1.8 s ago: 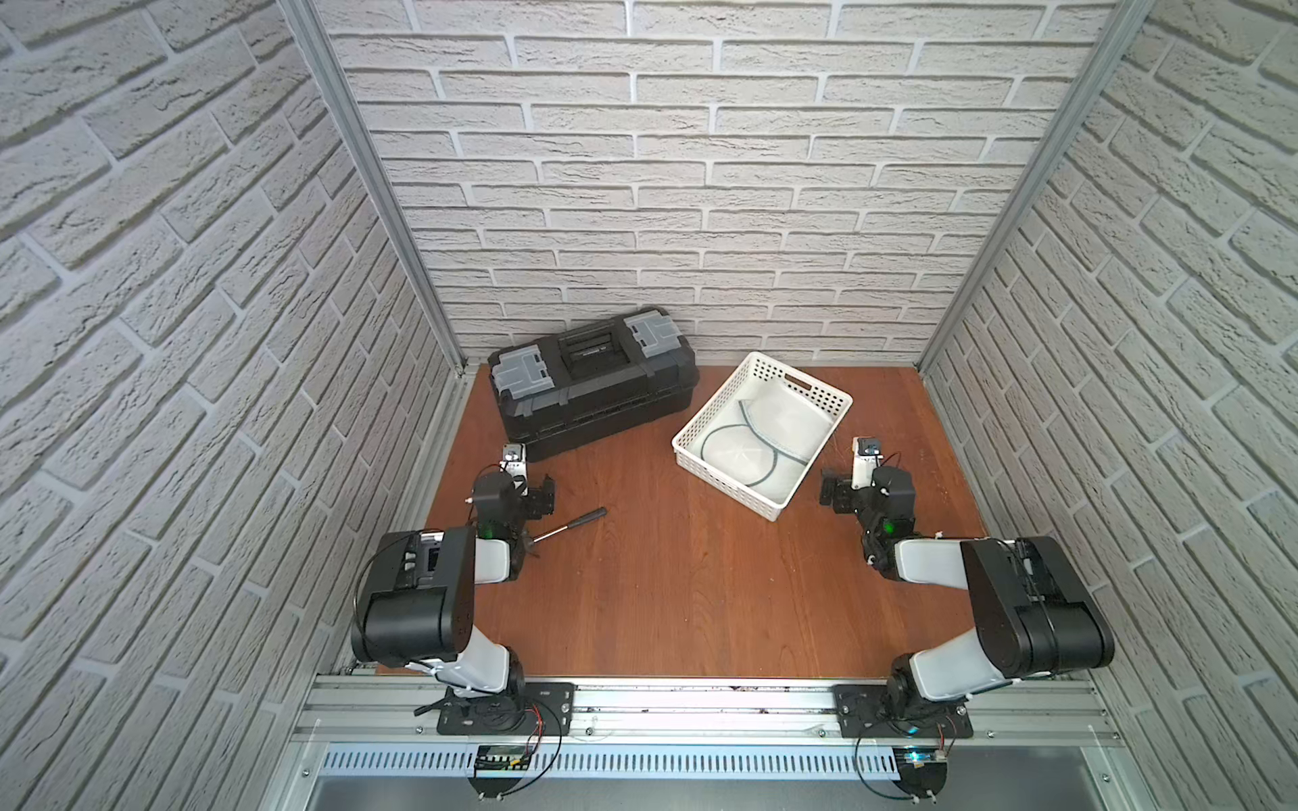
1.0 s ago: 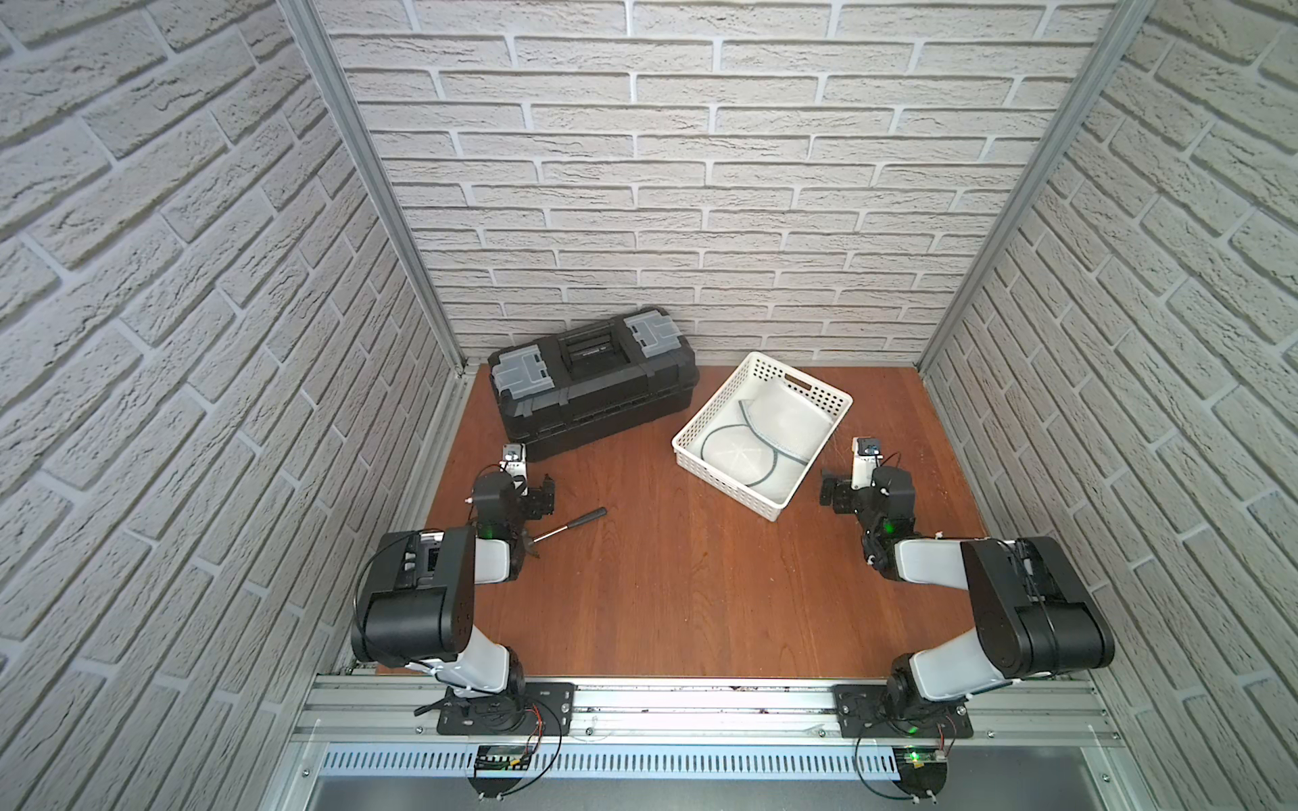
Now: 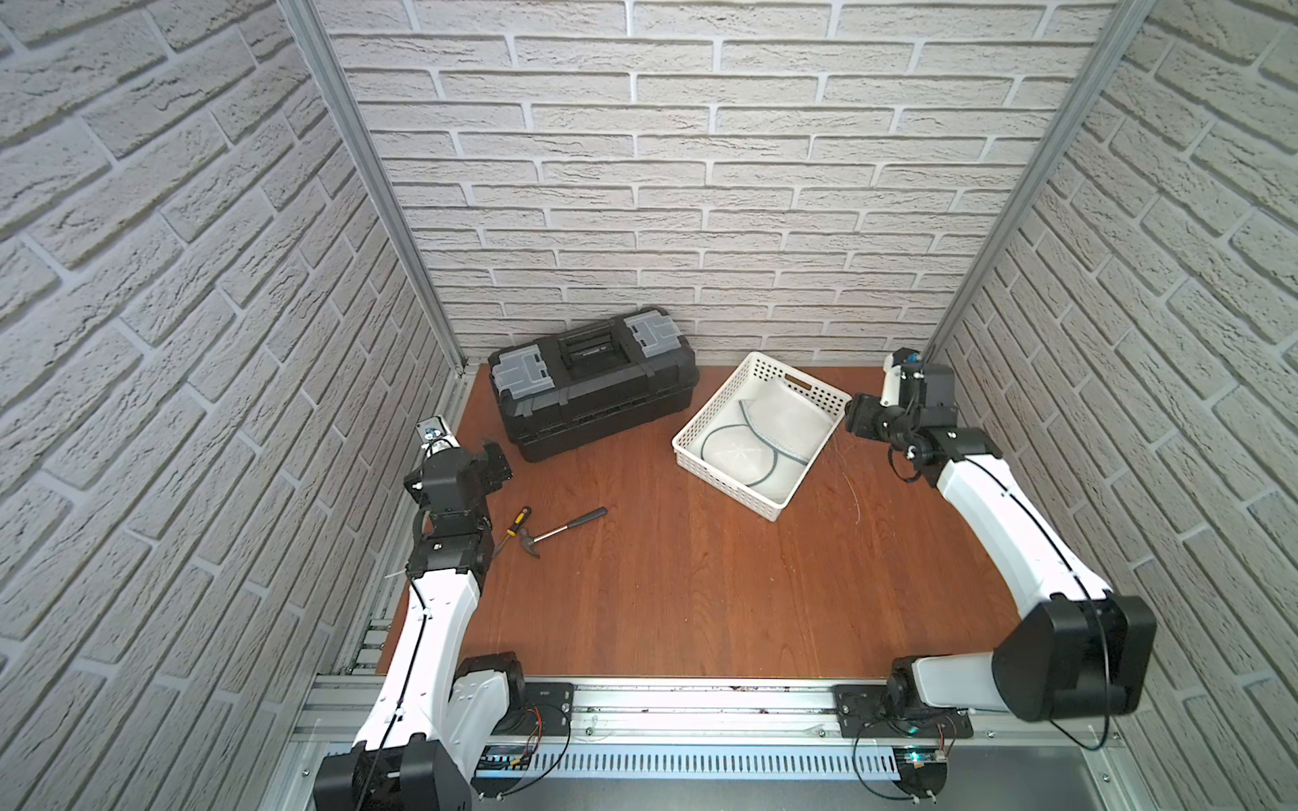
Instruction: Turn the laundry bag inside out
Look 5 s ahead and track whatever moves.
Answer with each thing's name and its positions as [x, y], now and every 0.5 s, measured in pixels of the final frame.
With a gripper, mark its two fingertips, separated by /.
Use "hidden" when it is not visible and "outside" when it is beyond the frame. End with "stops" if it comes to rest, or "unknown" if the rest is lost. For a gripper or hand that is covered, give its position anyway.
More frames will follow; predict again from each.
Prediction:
white mesh laundry bag: [763, 434] [763, 434] [763, 434] [763, 434] [759, 432] [763, 402] [758, 383] [743, 383] [730, 389] [726, 398] [716, 401]
robot's left gripper: [427, 465]/[483, 442] [465, 476]/[518, 457] [465, 481]/[519, 462] [471, 478]/[524, 460] [472, 476]/[525, 458] [506, 448]/[558, 447] [594, 394]/[643, 424] [660, 387]/[698, 431] [648, 374]/[691, 414] [665, 377]/[704, 413] [674, 367]/[709, 393]
robot's right gripper: [848, 407]/[882, 415] [786, 405]/[818, 402] [778, 390]/[809, 383] [771, 389]/[801, 379] [780, 401]/[792, 396] [785, 374]/[788, 373] [803, 347]/[806, 346] [789, 358]/[792, 357] [775, 368]/[776, 368] [769, 377]/[770, 376] [759, 378]/[760, 377]

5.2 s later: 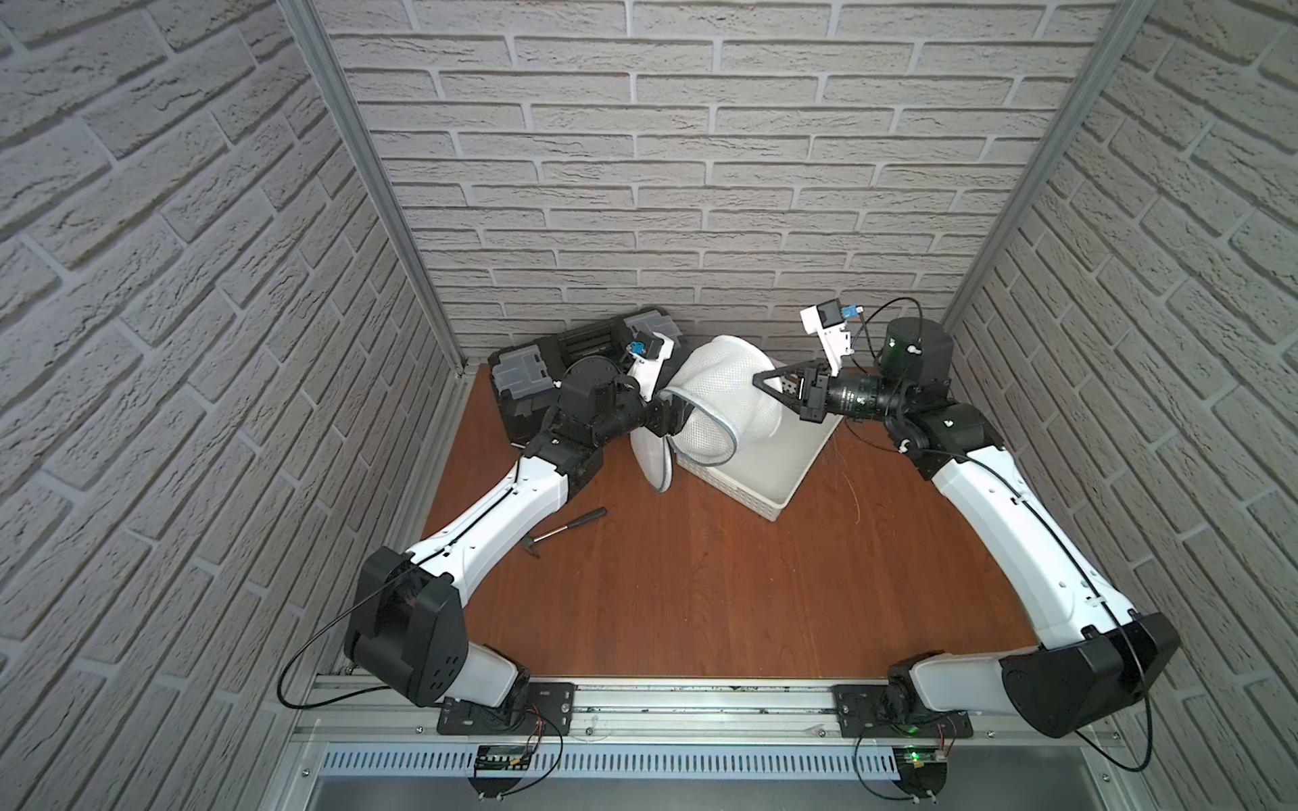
white mesh laundry bag: [710, 401] [706, 405] [675, 405] [679, 414] [685, 416] [694, 405] [711, 391] [722, 394] [727, 397] [731, 394] [724, 369]
robot's left gripper: [672, 371]/[703, 392] [691, 383]/[693, 384] [660, 385]/[661, 385] [667, 398]/[669, 398] [661, 402]/[679, 406] [660, 398]/[692, 404] [694, 381]/[696, 381] [744, 393]/[744, 394] [762, 388]/[762, 389] [762, 377]/[762, 378] [737, 325]/[738, 325]
robot's right gripper: [754, 380]/[755, 379] [752, 381]/[768, 376] [745, 426]/[777, 401] [698, 404]/[728, 379] [707, 386]/[708, 384] [701, 379]/[703, 377] [732, 365]/[734, 364] [739, 353]/[740, 352] [739, 361]/[754, 358] [744, 374]/[771, 373] [791, 403]/[818, 403]

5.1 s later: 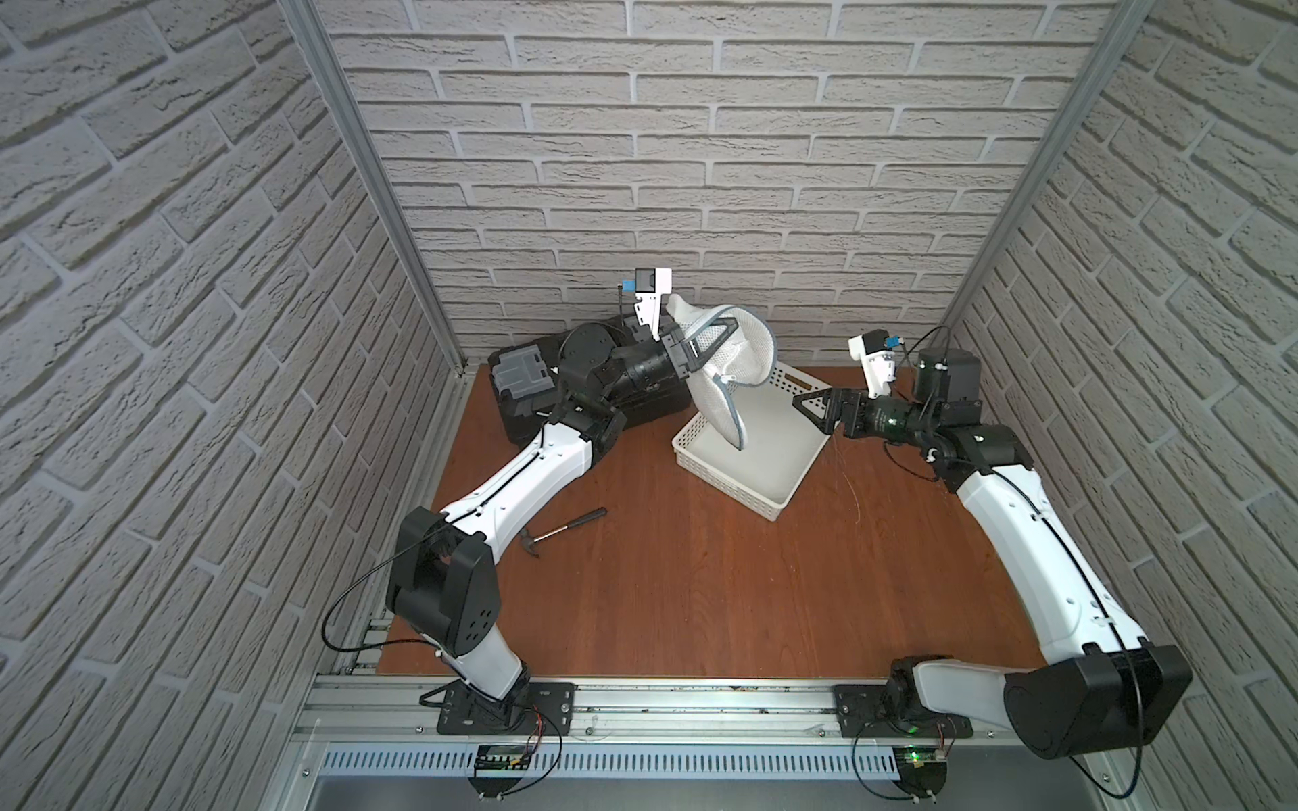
white mesh laundry bag: [722, 363] [736, 375] [734, 367] [729, 371] [721, 413] [724, 418] [720, 416] [731, 413] [740, 411] [740, 416] [733, 427]
robot's left gripper: [736, 323]/[736, 323] [750, 332]/[750, 332] [754, 334]/[755, 334] [752, 325]/[756, 325] [690, 401]/[714, 374] [706, 410]/[728, 377] [719, 416]/[742, 381] [733, 425]/[754, 389] [648, 396]/[675, 375] [701, 415]/[726, 392] [713, 420]/[734, 390]
robot's right gripper: [796, 401]/[825, 400] [760, 385]/[791, 340] [744, 388]/[763, 352] [748, 359]/[750, 357] [770, 424]/[772, 422] [772, 431]/[774, 429] [752, 419]/[755, 417] [760, 417]/[763, 416] [768, 409]/[771, 407] [773, 401]/[775, 398] [757, 407]/[759, 404]

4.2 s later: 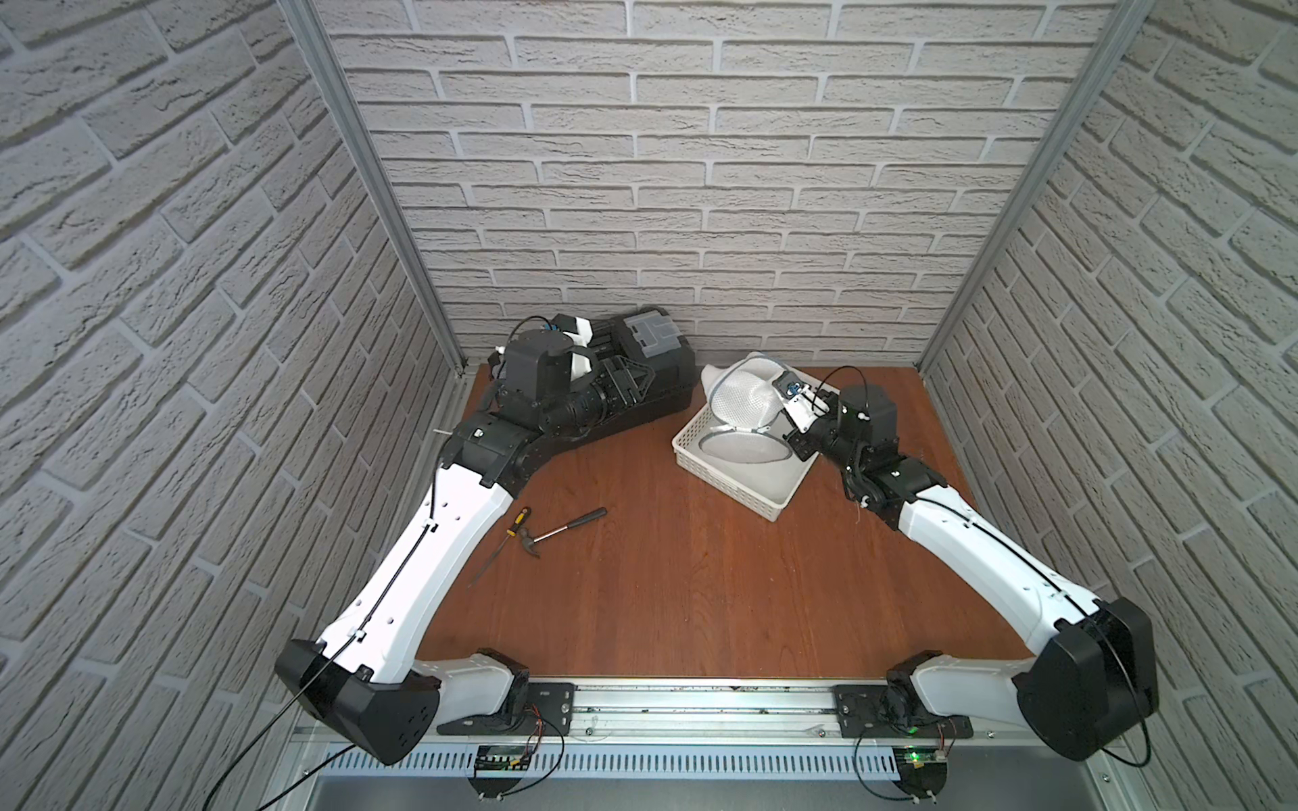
white mesh laundry bag: [744, 410] [738, 420] [731, 431] [724, 442] [705, 443] [685, 444] [701, 432] [709, 431] [722, 420] [724, 423] [725, 397]
robot's left gripper: [632, 387]/[654, 373] [705, 418]/[731, 388] [712, 425]/[733, 392] [706, 435]/[722, 404] [704, 431]/[707, 425] [674, 418]/[676, 416] [692, 411]/[694, 410] [699, 411]/[701, 410] [717, 413]/[719, 411] [742, 407]/[743, 406] [725, 385]/[727, 384]
robot's right gripper: [780, 403]/[783, 401] [769, 402]/[772, 399] [754, 408]/[756, 405] [737, 421]/[740, 417] [734, 447]/[736, 444] [746, 450]/[782, 417] [743, 420]/[774, 411] [721, 416]/[748, 399] [748, 381]/[750, 381] [744, 411]/[745, 411] [779, 385]/[810, 392]

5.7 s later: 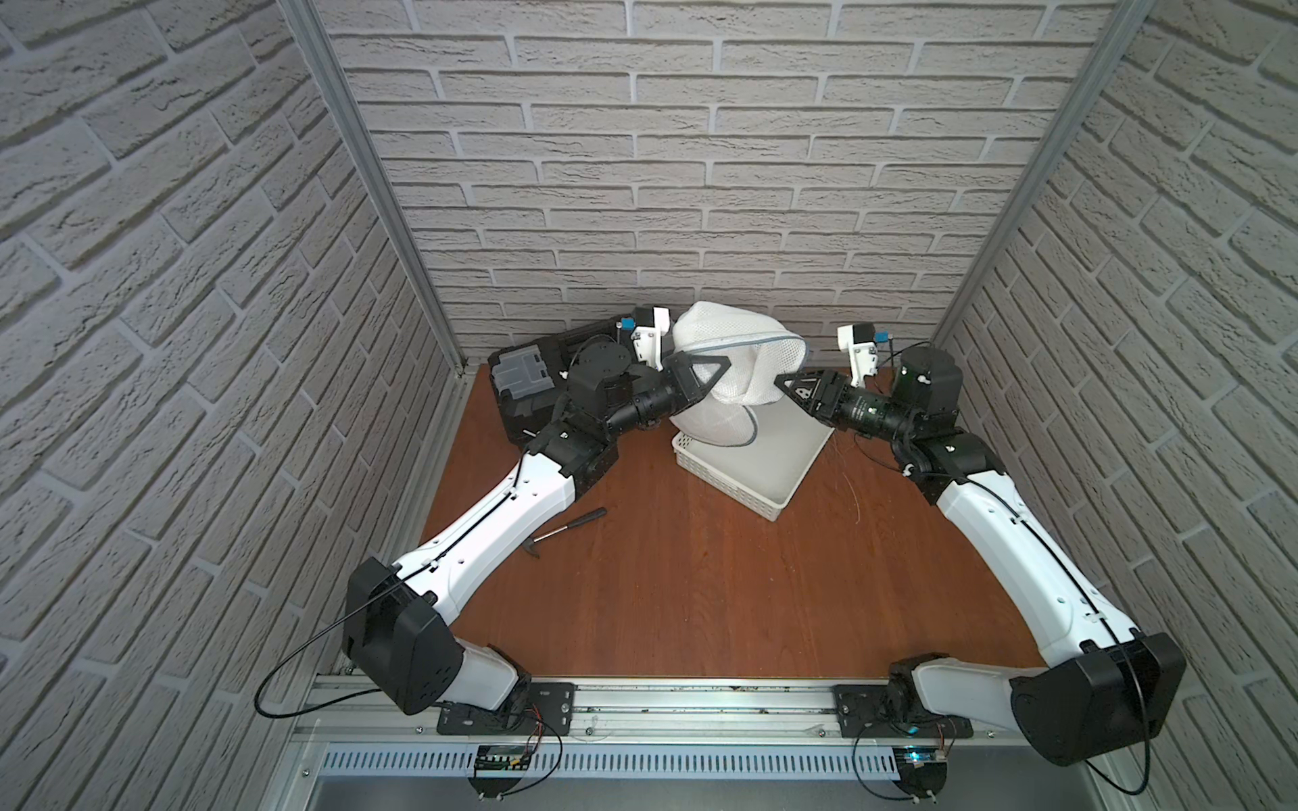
white mesh laundry bag: [730, 367] [734, 373] [731, 390] [712, 395] [708, 399] [715, 396] [728, 387] [727, 406] [734, 400] [738, 385] [735, 374]
robot's left gripper: [726, 362]/[728, 362] [746, 366]/[747, 365] [741, 374]/[742, 372] [713, 385]/[714, 383] [711, 389]/[712, 386] [711, 393]/[712, 391] [732, 390]/[733, 388] [769, 384]/[770, 383] [756, 395]/[757, 395] [752, 372]/[752, 372] [756, 357]/[756, 357]
robot's right gripper: [777, 379]/[787, 387] [769, 370]/[770, 371] [763, 372]/[783, 381] [785, 443]/[808, 432] [763, 403]/[789, 379] [744, 401]/[768, 376] [761, 352]/[763, 351] [747, 368]/[749, 367] [766, 385]/[776, 378] [770, 387]/[780, 396] [744, 343]/[754, 356]

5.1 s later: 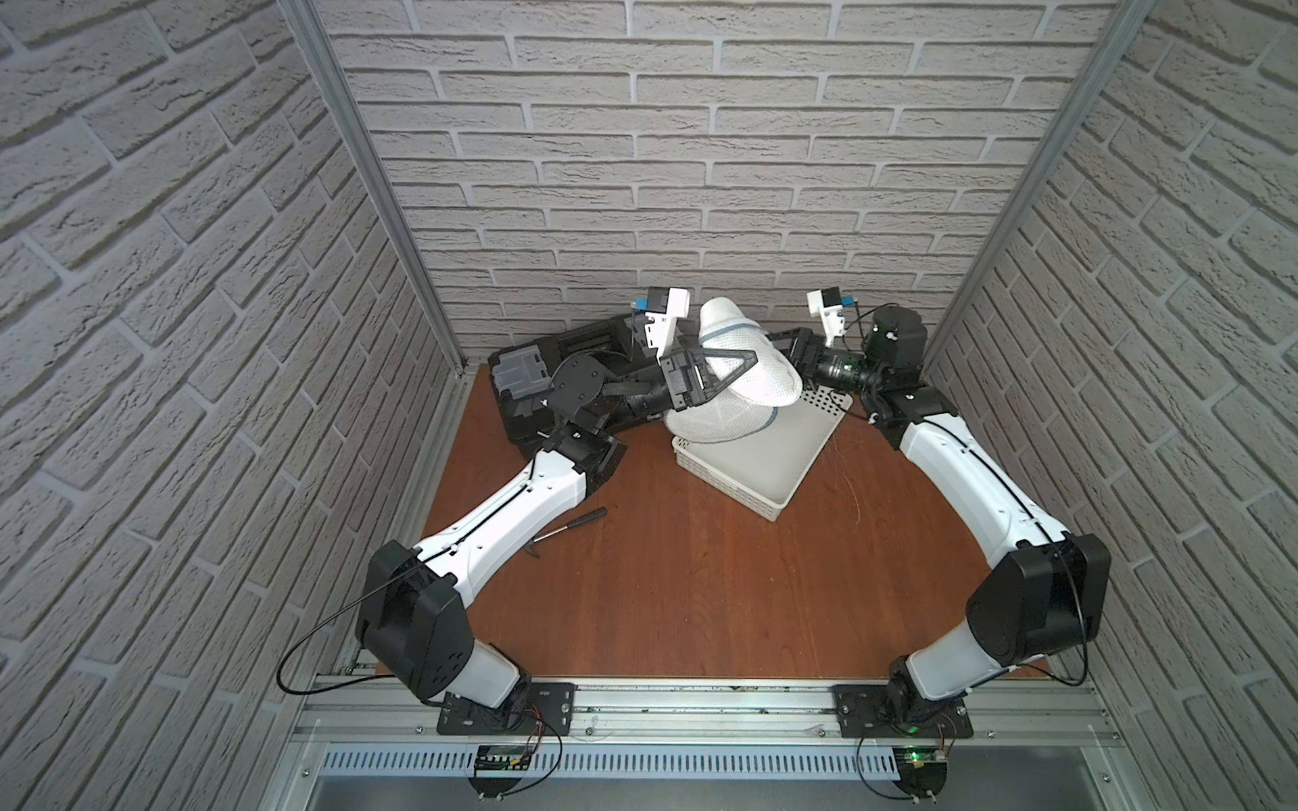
white mesh laundry bag: [734, 371] [695, 359] [712, 367] [722, 365] [738, 365] [744, 376] [741, 384] [755, 380] [746, 393] [732, 422] [721, 454]
robot's left gripper: [756, 357]/[756, 357] [707, 352]/[708, 352] [722, 356]/[723, 355] [732, 358]/[733, 358] [692, 398]/[715, 376] [698, 419]/[740, 441] [718, 373]/[747, 411] [729, 362]/[748, 389] [736, 365]/[738, 367] [710, 390]/[711, 392] [716, 413]/[716, 416]
robot's right gripper: [753, 341]/[763, 355] [806, 354]/[817, 366] [771, 334]/[779, 345] [761, 339]/[763, 345] [760, 341]/[761, 343] [751, 369]/[753, 371] [738, 356]/[740, 359] [758, 340]/[760, 343] [760, 334]/[770, 352] [810, 326]/[836, 342] [772, 391]/[798, 389]

